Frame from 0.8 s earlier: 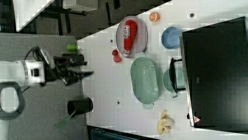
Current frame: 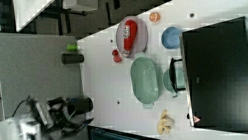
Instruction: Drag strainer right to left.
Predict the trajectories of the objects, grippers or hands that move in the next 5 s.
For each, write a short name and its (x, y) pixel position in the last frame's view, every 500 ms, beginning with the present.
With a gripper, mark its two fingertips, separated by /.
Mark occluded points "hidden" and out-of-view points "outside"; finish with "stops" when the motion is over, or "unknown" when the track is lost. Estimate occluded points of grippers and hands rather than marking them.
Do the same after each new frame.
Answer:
green oval strainer: (145, 80) (145, 80) (143, 81) (142, 81) (140, 82) (136, 83) (127, 84) (119, 85) (112, 85) (107, 84) (103, 85)
black two-finger gripper: (81, 100)/(94, 119) (123, 86)/(130, 103) (137, 81)/(141, 97) (139, 79)/(143, 94) (140, 78)/(143, 92) (135, 79)/(137, 93) (127, 80)/(129, 94) (118, 81)/(119, 94) (111, 80)/(113, 93) (106, 79)/(108, 91) (101, 79)/(102, 92)

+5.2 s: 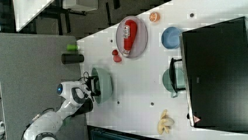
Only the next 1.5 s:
black two-finger gripper: (99, 79)/(100, 93) (97, 77)/(100, 90) (86, 70)/(92, 85) (97, 63)/(107, 84)

